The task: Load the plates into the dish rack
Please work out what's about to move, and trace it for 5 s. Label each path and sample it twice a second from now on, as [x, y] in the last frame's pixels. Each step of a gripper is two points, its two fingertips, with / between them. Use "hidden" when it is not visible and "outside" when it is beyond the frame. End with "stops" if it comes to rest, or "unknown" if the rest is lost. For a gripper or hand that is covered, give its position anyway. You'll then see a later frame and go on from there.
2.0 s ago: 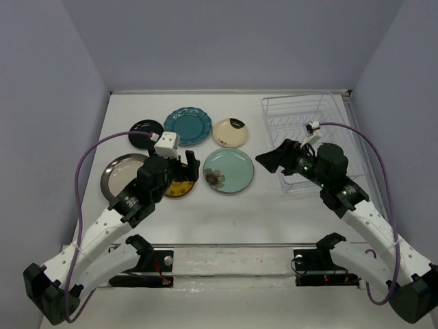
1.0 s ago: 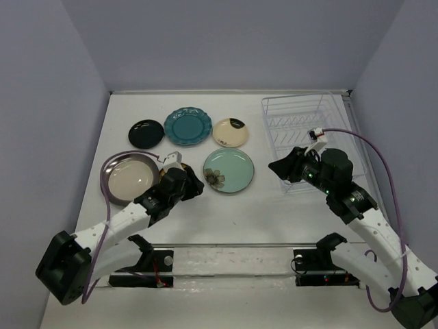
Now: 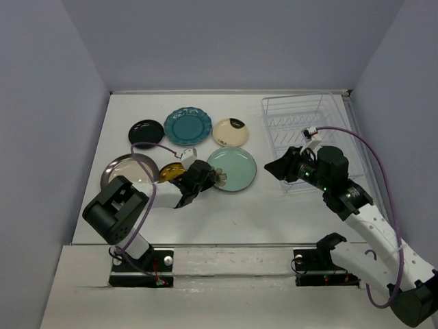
light green flower plate: [231, 169] [220, 174] [227, 171] [236, 162] [304, 99] [339, 98] [332, 108] [328, 117] [332, 117] stops
robot's left gripper: [211, 177]/[212, 176] [200, 175]/[200, 175] [201, 168]/[201, 168] [194, 153]/[212, 152] [181, 162]/[202, 166] [181, 165]/[202, 171] [183, 166]/[204, 174] [185, 167]/[206, 174] [188, 168]/[209, 173] [195, 166]/[215, 166] [211, 153]/[227, 147]
robot's right gripper: [264, 165]/[269, 165] [252, 171]/[268, 170] [241, 172]/[255, 170] [249, 163]/[250, 162] [323, 101]/[326, 102] [351, 103]/[353, 103] [344, 107]/[346, 107] [336, 119]/[338, 118] [332, 124]/[352, 129] [336, 104]/[355, 117] [303, 134]/[319, 140]

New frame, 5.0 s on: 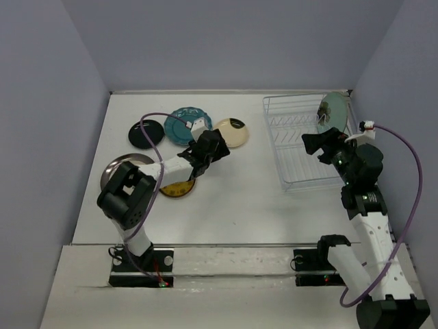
small cream plate: [231, 133] [232, 132] [235, 142] [227, 145] [227, 160] [301, 87] hidden hidden [322, 123] stops
robot's left gripper: [211, 152]/[227, 146] [218, 144]/[226, 137] [220, 146]/[220, 146] [208, 149]/[208, 149] [203, 160]/[210, 159] [182, 154]/[203, 158] [178, 159]/[200, 165] [178, 160]/[201, 166] [178, 160]/[201, 166] [173, 159]/[195, 160] [175, 159]/[190, 148]
robot's right gripper: [303, 135]/[318, 141] [289, 148]/[303, 150] [282, 149]/[297, 152] [251, 154]/[266, 154] [241, 153]/[241, 153] [311, 90]/[311, 90] [332, 94]/[332, 94] [345, 101]/[345, 101] [326, 114]/[345, 113] [293, 99]/[313, 102] [251, 138]/[264, 138]

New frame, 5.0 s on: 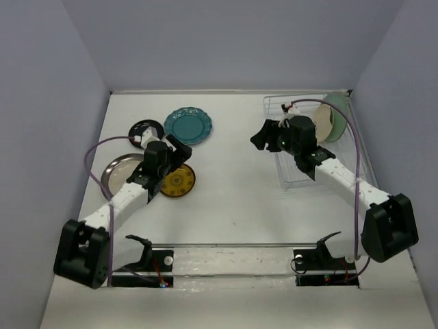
teal scalloped plate: [188, 126] [188, 126] [189, 125] [195, 125] [201, 141] [213, 157] [209, 154] [264, 110] [320, 96] [322, 106] [318, 107]
robot's left gripper: [175, 159]/[190, 148] [174, 147]/[185, 134] [179, 142]/[184, 134] [182, 132]/[182, 132] [182, 146]/[182, 145] [189, 158]/[189, 157] [182, 151]/[193, 146] [174, 149]/[194, 150] [174, 153]/[195, 156] stops
robot's right gripper: [251, 139]/[263, 139] [251, 149]/[261, 148] [250, 150]/[260, 150] [245, 146]/[257, 146] [231, 142]/[244, 144] [225, 147]/[235, 148] [229, 146]/[229, 146] [293, 104]/[294, 104] [342, 91]/[343, 91] [339, 103]/[340, 103] [336, 99]/[337, 99]

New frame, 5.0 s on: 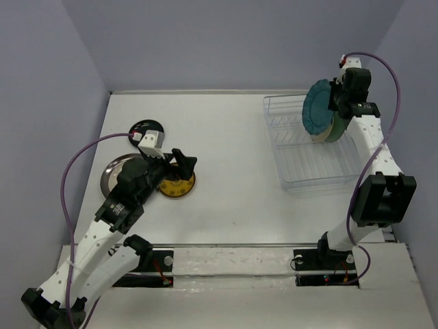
teal scalloped plate: [318, 107] [323, 102] [324, 103] [320, 105] [314, 113] [308, 119] stops
yellow patterned plate: [177, 180] [177, 180] [177, 180] [177, 180] [177, 180] [177, 180] [177, 180] [177, 180] [175, 178] [194, 169] [270, 104]
robot's left gripper: [174, 154]/[196, 158] [174, 154]/[196, 158] [174, 154]/[196, 158] [174, 154]/[196, 158] [174, 154]/[196, 158] [174, 155]/[196, 158] [172, 154]/[194, 156] [166, 153]/[189, 154] [166, 153]/[188, 154] stops
robot's right gripper: [336, 99]/[337, 99] [340, 95]/[341, 95] [343, 91]/[344, 91] [336, 98]/[337, 98] [326, 105]/[327, 105] [310, 108]/[327, 106] [276, 91]/[291, 91] [198, 171]/[207, 171] [188, 182]/[193, 183] [208, 177]/[208, 177] [284, 98]/[284, 98]

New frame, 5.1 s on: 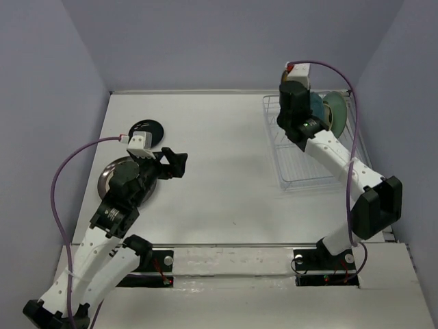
yellow patterned plate: [289, 88] hidden hidden [300, 124] hidden [300, 124] [300, 124] [300, 124] [300, 124] [300, 124] hidden
small black plate: [146, 134] [146, 134] [146, 134] [146, 134] [146, 134] [146, 134] [147, 132] [158, 121] [191, 129] [223, 150] [256, 121]
robot's left gripper: [163, 152]/[186, 153] [164, 152]/[187, 154] [166, 153]/[189, 154] [164, 152]/[185, 150] [137, 142]/[154, 129] [123, 137]/[136, 126] [130, 140]/[136, 134] [140, 126]/[140, 126] [185, 136]/[185, 136] [198, 153]/[201, 152] [179, 149]/[197, 151]
robot's right gripper: [306, 96]/[306, 96] [323, 107]/[323, 107] [310, 119]/[315, 119] [295, 112]/[311, 114] [248, 156]/[261, 154] [251, 158]/[262, 156] [248, 159]/[259, 157] [236, 152]/[248, 150] [225, 149]/[239, 147] [225, 155]/[226, 156] [273, 116]/[274, 116]

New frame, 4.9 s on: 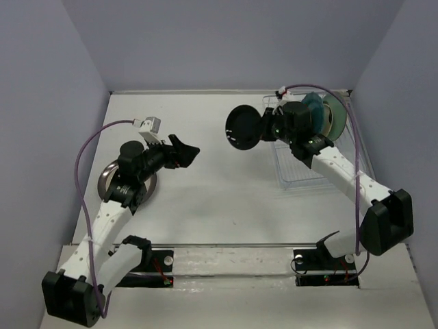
small black plate: [244, 127] [307, 96] [300, 110] [294, 122] stops
large silver-rimmed plate: [127, 182] [127, 182] [127, 182] [127, 182] [127, 182] [127, 182] [127, 182] [130, 180] [179, 158] [290, 88] [285, 108]
robot's left gripper: [181, 148]/[199, 149] [185, 160]/[205, 165] [184, 161]/[204, 166] [183, 161]/[203, 166] [177, 159]/[198, 163] [141, 147]/[165, 146] [149, 149]/[173, 149] [148, 150]/[172, 150] [148, 150]/[172, 150] [152, 149]/[176, 150] [153, 150]/[177, 151]
robot's right gripper: [254, 127]/[255, 127] [317, 99]/[318, 99] [311, 111]/[312, 111] [296, 118]/[316, 116] [258, 106]/[279, 107] [179, 167]/[195, 168] [143, 176]/[154, 178] [147, 184]/[148, 184] [201, 140]/[201, 140] [306, 88]/[307, 88] [304, 101]/[305, 101]

